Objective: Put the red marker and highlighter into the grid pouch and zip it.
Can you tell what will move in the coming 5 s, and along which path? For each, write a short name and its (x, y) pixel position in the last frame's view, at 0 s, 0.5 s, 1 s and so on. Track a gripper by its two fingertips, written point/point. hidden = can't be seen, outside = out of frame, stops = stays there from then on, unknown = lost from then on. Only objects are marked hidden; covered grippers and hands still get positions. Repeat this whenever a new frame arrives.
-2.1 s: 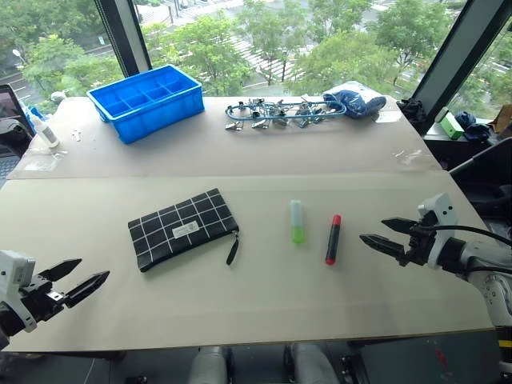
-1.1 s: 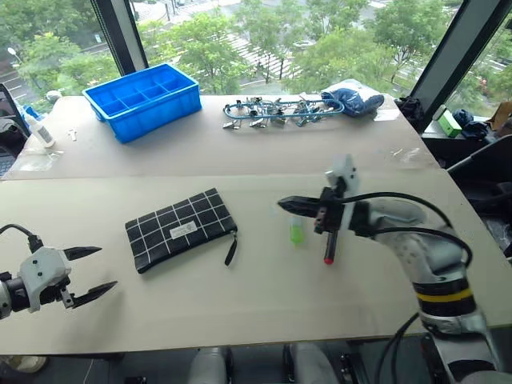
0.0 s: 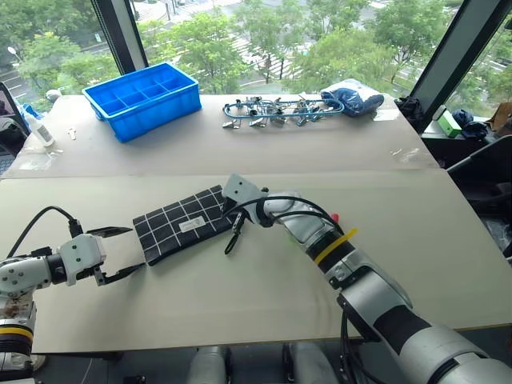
black grid pouch: (189, 224) (193, 220) (195, 218) (197, 216) (199, 211) (208, 197) (220, 182) (221, 185) (222, 187) (225, 187) (228, 190)
left gripper: (133, 230)/(146, 263) (151, 222)/(162, 256) (163, 214)/(173, 249) (171, 220)/(177, 241) (175, 231)/(176, 234) (183, 215)/(185, 219) (195, 198)/(197, 201) (197, 204)/(199, 207) (200, 208)/(201, 211) (203, 205)/(204, 209) (203, 205)/(205, 208)
right gripper: (223, 206)/(225, 213) (227, 204)/(228, 211) (229, 204)/(230, 210) (230, 203)/(232, 209) (233, 196)/(231, 201) (257, 193)/(247, 201) (285, 200)/(269, 213) (275, 193)/(259, 204) (266, 187)/(253, 196) (254, 193)/(252, 195) (229, 202)/(226, 205)

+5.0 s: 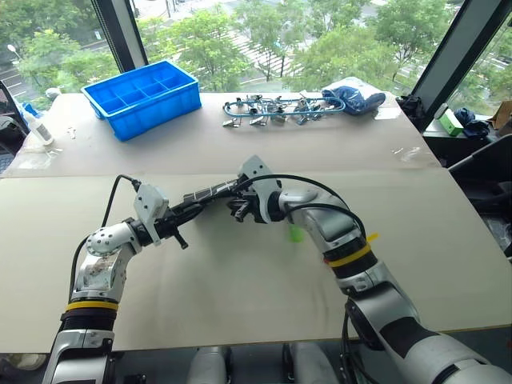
black grid pouch: (228, 190) (232, 188) (230, 183) (234, 184) (239, 183) (236, 183) (233, 182) (235, 183) (238, 184) (243, 187) (245, 193)
red and black marker: (332, 239) (332, 239) (332, 239) (332, 239) (332, 239) (335, 240) (336, 240) (314, 219) (288, 192) (281, 192) (274, 195)
left gripper: (203, 205)/(205, 208) (205, 203)/(206, 206) (205, 206)/(206, 209) (213, 207)/(214, 210) (216, 205)/(218, 208) (214, 205)/(215, 208) (211, 205)/(213, 208) (213, 205)/(214, 208) (215, 205)/(217, 209) (218, 209)/(220, 212) (221, 214)/(222, 217)
right gripper: (229, 202)/(226, 205) (209, 213)/(206, 216) (266, 202)/(257, 214) (346, 208)/(332, 225) (346, 223)/(328, 226) (342, 233)/(326, 236) (339, 238)/(329, 240) (316, 216)/(311, 221) (286, 188)/(286, 195) (278, 188)/(278, 194) (268, 194)/(269, 201)

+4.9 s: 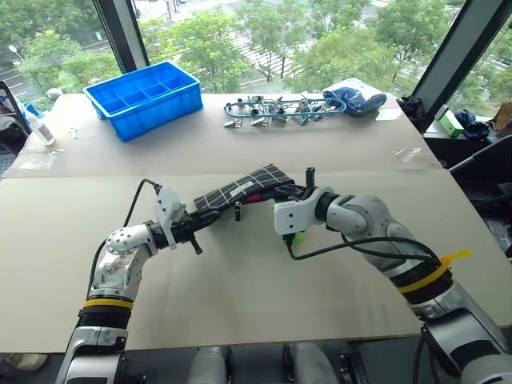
black grid pouch: (244, 190) (248, 205) (248, 204) (253, 208) (248, 203) (246, 201) (247, 200) (250, 199) stops
green highlighter: (296, 222) (296, 222) (296, 222) (296, 222) (296, 222) (296, 222) (304, 222) (351, 144) (321, 176) (293, 203) (270, 200)
left gripper: (220, 212)/(222, 215) (224, 223)/(225, 226) (223, 220)/(224, 223) (223, 220)/(224, 223) (219, 214)/(221, 217) (218, 213)/(220, 216) (220, 213)/(222, 216) (222, 210)/(224, 214) stops
right gripper: (271, 190)/(272, 198) (255, 210)/(257, 216) (266, 190)/(264, 212) (313, 184)/(301, 201) (303, 197)/(290, 215) (303, 216)/(286, 223) (305, 218)/(297, 222) (352, 143)/(346, 149) (321, 172)/(319, 179) (293, 197)/(293, 205) (271, 195)/(272, 204)

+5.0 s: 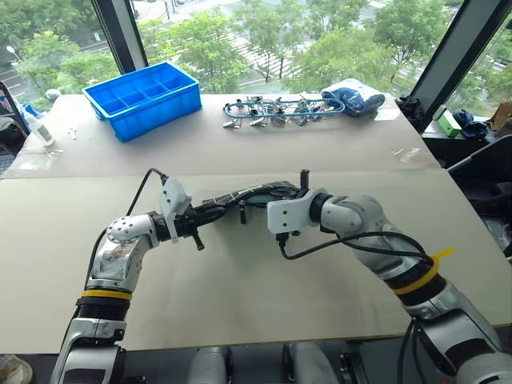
black grid pouch: (254, 198) (252, 196) (255, 202) (256, 200) (255, 198) (256, 198) (259, 203) (261, 207) (260, 207) (261, 208) (260, 216)
left gripper: (226, 209)/(227, 212) (226, 209)/(227, 212) (226, 210)/(228, 213) (227, 210)/(229, 213) (227, 210)/(229, 213) (228, 209)/(229, 212) (230, 209)/(231, 213) (232, 210)/(233, 214) (232, 211)/(233, 215) (231, 211)/(233, 217) (224, 220)/(232, 235)
right gripper: (271, 195)/(272, 204) (261, 185)/(257, 203) (302, 185)/(293, 206) (271, 205)/(258, 221) (240, 207)/(228, 221) (242, 213)/(240, 216) (269, 219)/(267, 222) (320, 223)/(317, 227) (325, 222)/(321, 228) (331, 212)/(320, 226) (360, 216)/(348, 232)

